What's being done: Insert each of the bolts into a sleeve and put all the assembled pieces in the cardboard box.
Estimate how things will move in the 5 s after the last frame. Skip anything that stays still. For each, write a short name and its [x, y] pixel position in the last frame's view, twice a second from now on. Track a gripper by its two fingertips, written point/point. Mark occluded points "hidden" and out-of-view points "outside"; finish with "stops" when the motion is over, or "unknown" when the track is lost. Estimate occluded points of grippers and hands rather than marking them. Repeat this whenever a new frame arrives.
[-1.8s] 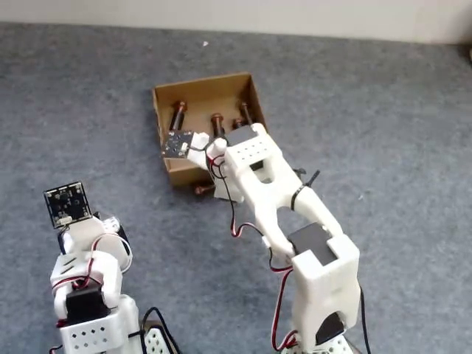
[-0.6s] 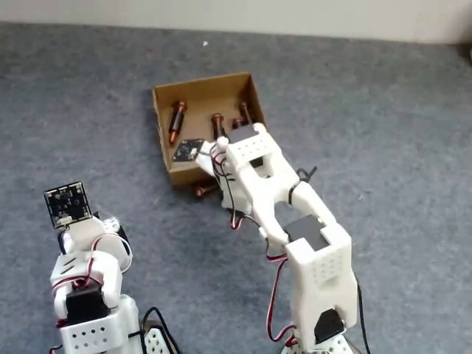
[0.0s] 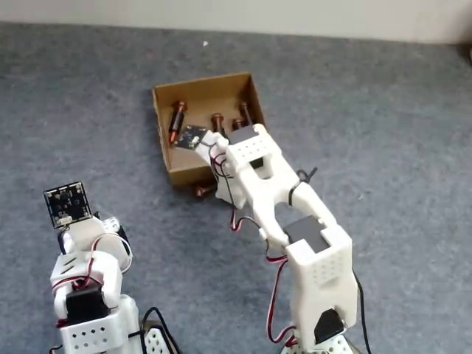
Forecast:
copper bolt: [220, 185] [220, 185] [220, 185] [220, 185] [220, 185] [220, 185] [220, 185] [220, 185] [220, 185] [224, 191] [230, 199]
black sleeve: hidden hidden hidden hidden [284, 193] [293, 187] [302, 184] [311, 181] [319, 179] [322, 178] [324, 178]
left gripper: [96, 215]/[103, 215] [96, 215]/[103, 215] [105, 212]/[112, 213] [114, 210]/[121, 210] [117, 203]/[125, 202] [113, 187]/[122, 186] [127, 183]/[139, 180] [154, 186]/[169, 181] [182, 190]/[200, 181] [197, 193]/[215, 187] [208, 195]/[226, 194]
right gripper: [244, 194]/[257, 184] [245, 193]/[257, 185] [256, 195]/[269, 189] [268, 197]/[280, 192] [279, 196]/[291, 193] [288, 190]/[300, 188] [296, 187]/[309, 185] [304, 185]/[317, 184] [313, 183]/[326, 182] [316, 183]/[329, 182] [317, 182]/[330, 182]

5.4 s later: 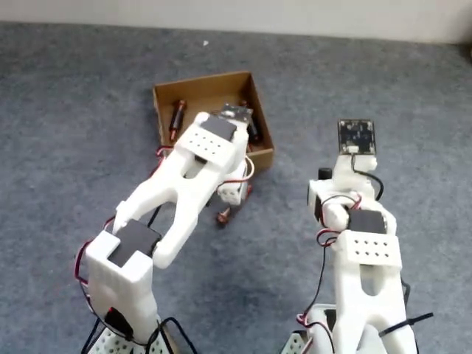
copper bolt: [235, 205] [235, 205] [235, 207] [198, 199] [160, 190] [153, 199] [153, 208] [153, 208] [153, 208] [153, 208] [157, 201]
left gripper: [218, 198]/[235, 199] [219, 206]/[239, 209] [227, 207]/[238, 211] [195, 202]/[202, 199] [162, 197]/[166, 186] [156, 200]/[167, 182] [149, 197]/[169, 184] [130, 173]/[142, 178] [136, 173]/[142, 192] [151, 193]/[152, 218] [160, 197]/[159, 208]

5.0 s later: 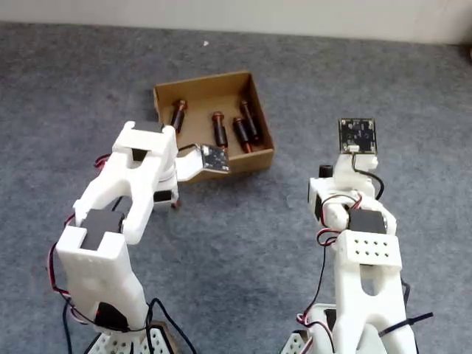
copper bolt: [157, 201] hidden hidden [198, 157] [221, 161] [235, 161] [243, 163] [245, 166] stops
black sleeve: [326, 176] [321, 179] [302, 181] [266, 197] [247, 204] [248, 204] [248, 206] stops
left gripper: [160, 197]/[159, 208] [150, 180]/[155, 188] [149, 161]/[161, 164] [192, 148]/[205, 149] [215, 152]/[229, 150] [229, 152]/[243, 151] [238, 154]/[252, 152] [240, 156]/[253, 156] [239, 157]/[252, 158] stops
right gripper: [319, 181]/[333, 180] [311, 183]/[328, 184] [293, 185]/[310, 185] [257, 200]/[275, 197] [237, 207]/[254, 200] [239, 207]/[255, 199] [239, 210]/[254, 201] stops

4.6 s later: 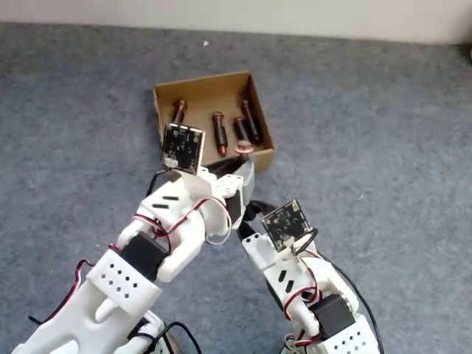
copper bolt: [244, 168] [247, 168] [247, 187] [254, 198] [255, 201] [256, 201] [256, 200] [256, 198] [240, 162] [224, 125] hidden
black sleeve: [248, 207] [251, 206] [256, 203] [256, 204] [256, 204] [257, 203] [257, 202] [257, 201] [240, 164] [224, 128] [206, 143]
left gripper: [238, 159]/[251, 159] [242, 159]/[254, 160] [238, 179]/[255, 179] [244, 189]/[261, 195] [238, 189]/[262, 198] [216, 191]/[242, 198] [183, 194]/[208, 195] [150, 197]/[175, 193] [150, 200]/[174, 197] [150, 203]/[174, 200] [150, 204]/[174, 201]
right gripper: [239, 211]/[254, 202] [243, 210]/[257, 201] [247, 206]/[262, 198] [247, 206]/[264, 199] [248, 205]/[265, 198] [247, 204]/[265, 197] [247, 202]/[265, 195] [246, 200]/[265, 194] [231, 163]/[249, 158] [216, 127]/[232, 122] [200, 137]/[215, 134]

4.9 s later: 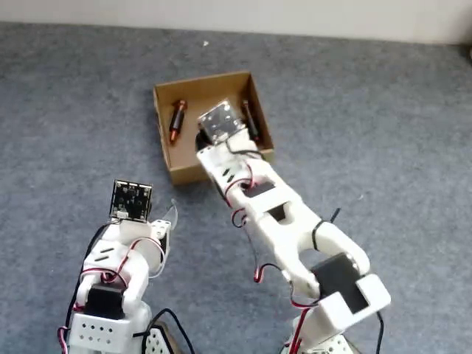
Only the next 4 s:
copper bolt: hidden [197, 149] [195, 153] [188, 157] stops
black sleeve: [207, 142] [201, 148] [197, 155] [192, 159] stops
left gripper: [150, 204]/[174, 201] [150, 204]/[174, 201] [150, 204]/[174, 201] [150, 204]/[174, 201] [149, 206]/[173, 204] [149, 214]/[173, 213] [158, 246]/[169, 245] stops
right gripper: [199, 136]/[214, 133] [204, 141]/[218, 137] [230, 158]/[240, 152] [260, 185]/[267, 181] [268, 212]/[274, 210] [276, 245]/[280, 241] [277, 254]/[281, 250] stops

